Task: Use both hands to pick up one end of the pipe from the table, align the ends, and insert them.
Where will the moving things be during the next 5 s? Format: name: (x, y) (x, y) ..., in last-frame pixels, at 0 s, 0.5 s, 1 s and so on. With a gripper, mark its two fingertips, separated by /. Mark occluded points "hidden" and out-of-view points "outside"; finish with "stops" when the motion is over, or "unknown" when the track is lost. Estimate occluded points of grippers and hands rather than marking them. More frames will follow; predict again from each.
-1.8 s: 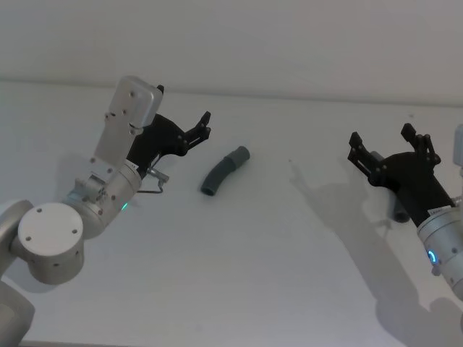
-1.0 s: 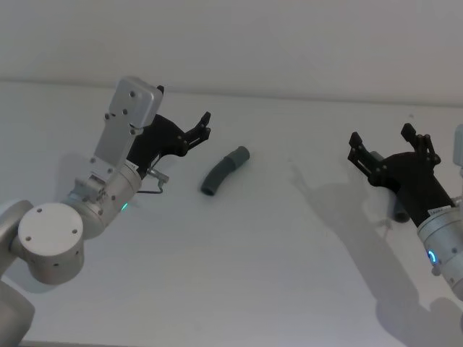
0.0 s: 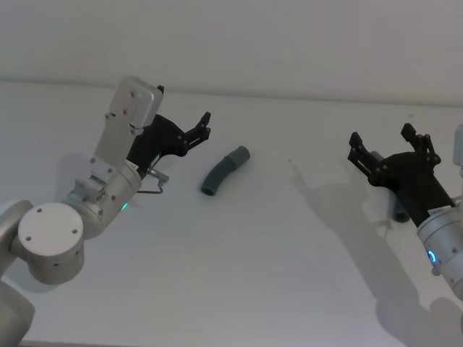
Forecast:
robot's left gripper: (163, 89)/(208, 116) (163, 89)/(208, 116) (163, 89)/(208, 116) (163, 89)/(208, 116) (163, 92)/(207, 120) (175, 109)/(214, 140) (194, 124)/(229, 158) (203, 134)/(235, 165) (213, 140)/(245, 168) (219, 144)/(251, 171) (227, 148)/(258, 174)

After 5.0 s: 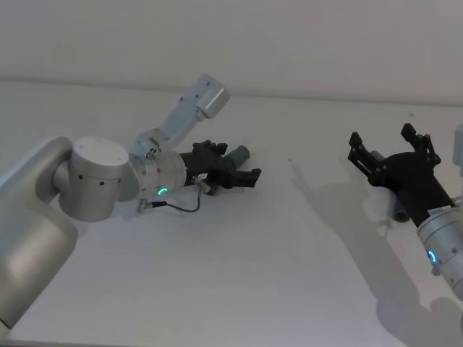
gray hose with white connector: (227, 166) (230, 167) (234, 169) (237, 172) stops
robot's left gripper: (227, 148)/(258, 174) (230, 152)/(261, 177) (235, 157)/(258, 175) (241, 161)/(252, 171) stops
robot's right gripper: (354, 135)/(404, 125) (354, 135)/(404, 125) (354, 135)/(404, 125) (354, 135)/(404, 125) (356, 137)/(407, 126) (369, 152)/(418, 139) (371, 170)/(416, 158) (370, 179)/(413, 168) (371, 182)/(412, 171) (370, 183)/(411, 172) (375, 181)/(404, 174)

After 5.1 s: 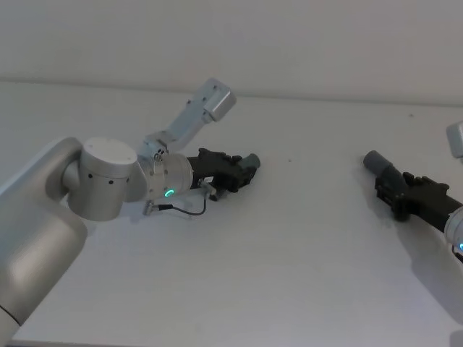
gray hose with white connector: (237, 172) (237, 170) (237, 168) (236, 166) (236, 167) (236, 167) (236, 168) (243, 173) (252, 187) (260, 200) (269, 200)
gray hose with open socket: (391, 182) (389, 181) (387, 181) (387, 180) (388, 180) (389, 179) (394, 202) (401, 218) (405, 226) stops
robot's left gripper: (241, 162)/(252, 171) (241, 162)/(252, 171) (241, 161)/(252, 171) (240, 150)/(252, 160) (244, 150)/(254, 162) (244, 155)/(253, 169) (245, 156)/(253, 170) (254, 162)/(261, 177) (269, 180)/(272, 197) (276, 195)/(276, 213) (286, 193)/(285, 212)
robot's right gripper: (377, 181)/(402, 175) (386, 180)/(395, 178) (387, 180)/(394, 178) (381, 170)/(388, 168) (382, 166)/(388, 162) (386, 178)/(390, 172) (390, 203)/(392, 196) (398, 221)/(399, 213) (402, 226)/(402, 218) stops

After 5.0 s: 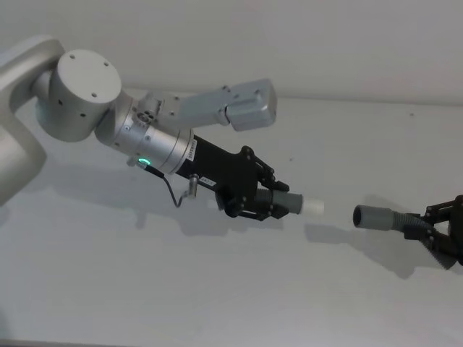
gray hose with white connector: (269, 200) (281, 194) (291, 195) (297, 197) (301, 198) (302, 199) (299, 201) stops
robot's left gripper: (286, 193)/(285, 212) (299, 189)/(297, 208) (309, 189)/(307, 208) (315, 192)/(313, 211) (318, 193)/(316, 212) (319, 193)/(316, 212) (317, 196)/(314, 215) stops

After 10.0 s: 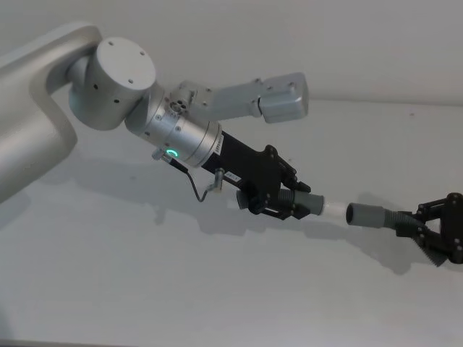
gray hose with open socket: (398, 226) (396, 225) (395, 224) (393, 223) (391, 223) stops
robot's right gripper: (396, 226)/(396, 218) (394, 226)/(394, 218) (392, 224)/(392, 216) (390, 223)/(390, 215) (388, 223)/(388, 215) (386, 222)/(386, 214) stops

